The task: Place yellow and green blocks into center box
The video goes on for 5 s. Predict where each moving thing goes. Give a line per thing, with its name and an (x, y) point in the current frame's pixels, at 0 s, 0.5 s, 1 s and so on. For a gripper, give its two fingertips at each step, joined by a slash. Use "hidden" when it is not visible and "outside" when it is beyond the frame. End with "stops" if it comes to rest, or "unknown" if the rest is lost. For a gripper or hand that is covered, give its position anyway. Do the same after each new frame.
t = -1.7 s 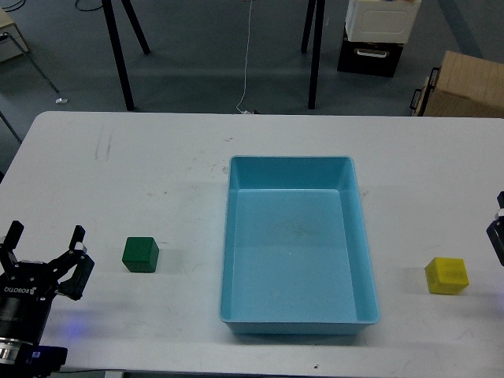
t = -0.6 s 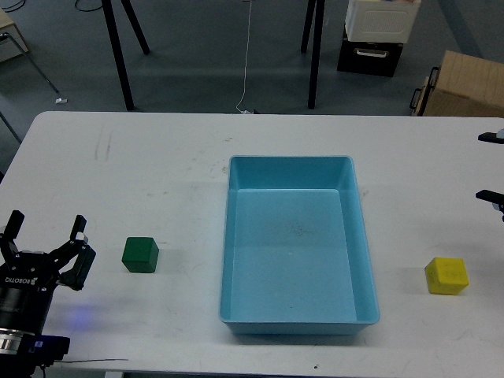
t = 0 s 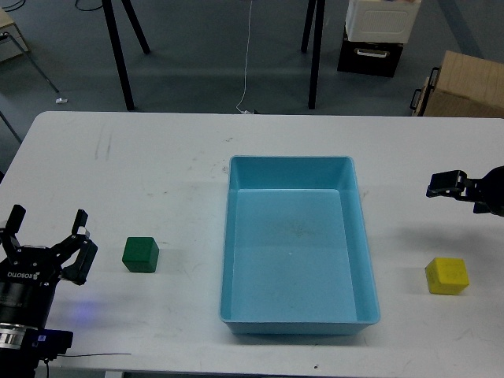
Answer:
yellow block: (447, 276) (442, 277) (433, 279) (349, 221) (294, 209) (288, 246) stops
robot's left gripper: (30, 207)/(88, 213) (37, 208)/(95, 214) (38, 210)/(96, 215) (39, 211)/(96, 216) (38, 212)/(96, 217) (40, 213)/(97, 219) (50, 209)/(106, 216) (53, 203)/(109, 211) (52, 192)/(109, 200) (38, 184)/(96, 190) outside
robot's right gripper: (431, 206)/(475, 219) (415, 258)/(460, 264) (424, 274)/(424, 274) (369, 185)/(369, 185) (272, 235)/(278, 233) (261, 239)/(303, 225) (260, 22)/(279, 74) outside/(475, 13) outside outside outside

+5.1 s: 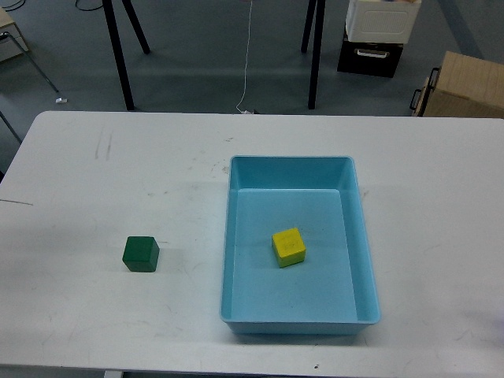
yellow block: (288, 247) (288, 247) (288, 247) (288, 247) (288, 247) (288, 247) (288, 247) (288, 247) (288, 247) (295, 255) (297, 256)
green block: (140, 254) (140, 254) (140, 254) (140, 254) (140, 254) (140, 254) (148, 221) (235, 196) (281, 216) (283, 244) (247, 266)
robot's left gripper: outside outside/(84, 8) (267, 103)/(220, 109) (187, 215)/(147, 202) (165, 244)/(125, 236) (155, 247)/(140, 243) (130, 242)/(130, 242) (236, 142)/(236, 142) (306, 212)/(302, 209) (301, 233)/(273, 219) (310, 233)/(277, 217)
robot's right gripper: outside outside outside outside outside outside outside outside/(498, 242) outside/(498, 250) outside/(498, 260) outside/(493, 263)

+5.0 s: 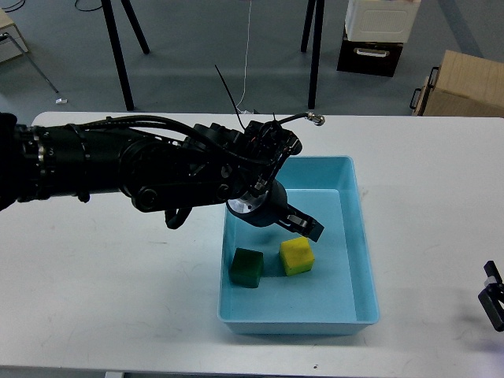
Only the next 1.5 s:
robot's left gripper: (311, 232)/(278, 216) (336, 93)/(300, 116) outside (20, 97)/(89, 121)
robot's right gripper: outside/(493, 263) outside/(489, 243) outside/(481, 209) outside/(479, 205)

